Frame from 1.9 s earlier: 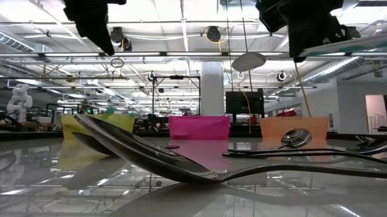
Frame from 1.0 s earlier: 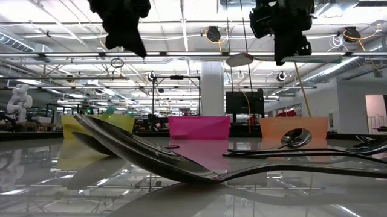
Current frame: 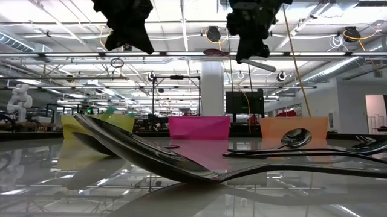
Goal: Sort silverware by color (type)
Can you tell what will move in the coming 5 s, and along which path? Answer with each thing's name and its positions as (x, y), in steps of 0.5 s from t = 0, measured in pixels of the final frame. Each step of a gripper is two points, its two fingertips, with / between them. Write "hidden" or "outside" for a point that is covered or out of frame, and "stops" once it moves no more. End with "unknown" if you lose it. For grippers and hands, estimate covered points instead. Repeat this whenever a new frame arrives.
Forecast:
spoon with light blue handle: (239, 60) (227, 52) (213, 39) (210, 35) (206, 30) (205, 26) (204, 22) (203, 18) (203, 13) (203, 12) (202, 8)
robot's left gripper: (153, 54)/(153, 54) (161, 49)/(162, 48) (171, 40)/(175, 34) (195, 34)/(198, 26) (195, 36)/(200, 28) (192, 59)/(204, 44) (206, 41)/(216, 22) (210, 27)/(216, 8) (213, 17)/(217, 0) (211, 28)/(215, 13) (209, 27)/(213, 13)
robot's right gripper: (238, 61)/(239, 62) (226, 54)/(227, 55) (212, 40)/(212, 41) (206, 30)/(206, 31) (206, 30)/(206, 32) (206, 30)/(206, 32) (207, 23)/(207, 24) (202, 14)/(202, 15) (202, 9)/(202, 10) (202, 8)/(202, 10) (200, 1)/(200, 3)

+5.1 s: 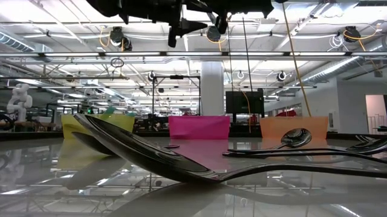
spoon with light blue handle: (201, 7) (201, 7) (202, 7) (202, 8) (202, 13) (200, 21) (197, 27) (197, 28) (198, 31) (200, 36) (203, 41)
robot's left gripper: (209, 25)/(213, 11) (211, 19)/(213, 12) (212, 14)/(213, 6) (211, 17)/(213, 6) (211, 15)/(213, 9) (207, 24)/(208, 22) (201, 29)/(202, 26) (199, 29)/(201, 26) (199, 29)/(200, 27) (198, 33)/(200, 29) (191, 44)/(198, 35)
robot's right gripper: (200, 1)/(200, 2) (200, 1)/(200, 3) (200, 1)/(200, 3) (200, 2)/(200, 3) (200, 3)/(199, 5) (203, 1)/(203, 11) (212, 22)/(214, 31) (205, 27)/(208, 37) (197, 32)/(199, 39) (196, 39)/(197, 40) (214, 50)/(214, 52)

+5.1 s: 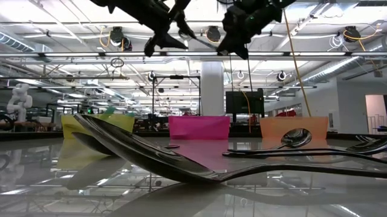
spoon with light blue handle: (203, 42) (206, 66) (212, 98) (202, 98) (204, 112) (204, 120) stops
robot's left gripper: (190, 46)/(197, 37) (183, 50)/(190, 39) (174, 42)/(178, 31) (169, 45)/(174, 35) (169, 46)/(174, 36) (169, 48)/(174, 39) (168, 47)/(172, 37) (148, 58)/(152, 49) (141, 59)/(147, 50) (137, 71)/(146, 61) (149, 87)/(165, 71)
robot's right gripper: (218, 52)/(219, 54) (222, 70)/(223, 72) (228, 92)/(230, 95) (221, 91)/(222, 94) (223, 101)/(225, 104) (225, 110)/(230, 114) (219, 94)/(225, 98) (227, 56)/(231, 62) (237, 21)/(239, 30) (249, 6)/(249, 16) outside

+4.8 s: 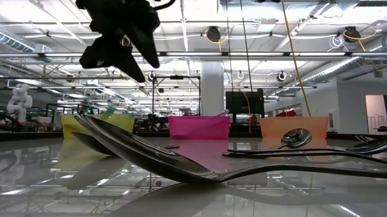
steel spoon: (121, 145) (121, 145) (121, 145) (146, 145) (143, 135) (154, 112) (190, 62) (225, 10) (234, 7) (234, 12) (233, 17)
robot's left gripper: (144, 82)/(156, 69) (141, 94)/(158, 78) (134, 128)/(151, 117) (146, 151)/(163, 149) (146, 149)/(149, 150) (151, 141)/(151, 141) (202, 69)/(202, 69) (245, 1)/(245, 1) (248, 4)/(248, 4) (238, 16)/(238, 16) (234, 20)/(234, 20)
robot's right gripper: outside/(261, 2) outside outside outside outside outside outside outside outside/(293, 3) outside/(277, 11) (255, 6)/(261, 19)

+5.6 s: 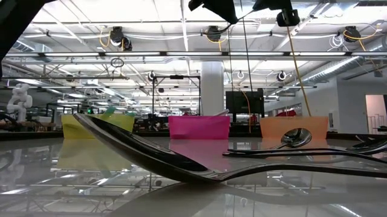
steel spoon: (232, 24) (239, 35) (249, 43) (259, 64) (267, 81) (276, 92) (278, 99) (281, 105) (284, 112) (284, 121) hidden
robot's left gripper: (234, 20)/(234, 20) (233, 17)/(238, 14) (219, 3)/outside (203, 8)/(206, 4) (193, 15)/(195, 12) (193, 23)/(195, 20) (192, 28)/(194, 26) (195, 27)/(197, 24) (197, 23)/(200, 20) (199, 19)/(202, 15) (199, 18)/(202, 15)
robot's right gripper: (255, 12)/(255, 13) (261, 16)/(261, 16) (269, 26)/(269, 26) (274, 50)/(274, 50) (285, 66)/(285, 66) (292, 77)/(292, 77) (293, 83)/(293, 83) (294, 91)/(295, 91) (294, 96)/(296, 97) (293, 100)/(301, 103) (292, 98)/(308, 102)

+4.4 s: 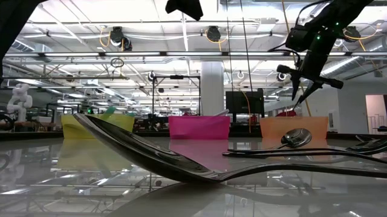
steel spoon: (276, 143) (276, 143) (276, 143) (276, 143) (276, 143) (276, 143) (276, 143) (276, 143) (278, 144) (281, 144) (271, 135)
robot's left gripper: (199, 19)/(202, 16) (200, 18)/(202, 15) (198, 21)/(200, 18) (201, 25)/(204, 21) (211, 37)/(215, 32) (226, 55)/(241, 42) (252, 93)/(288, 77) (256, 127)/(290, 119) (275, 138)/(301, 132) (288, 162)/(299, 161) (284, 142)/(284, 142)
robot's right gripper: (293, 100)/(300, 102) (292, 97)/(307, 101) (284, 88)/(298, 94) (277, 60)/(288, 70) (278, 51)/(289, 63) (296, 37)/(305, 50) (308, 30)/(315, 43) (309, 31)/(316, 43) (307, 33)/(314, 45) (303, 34)/(310, 45) (299, 26)/(306, 39)

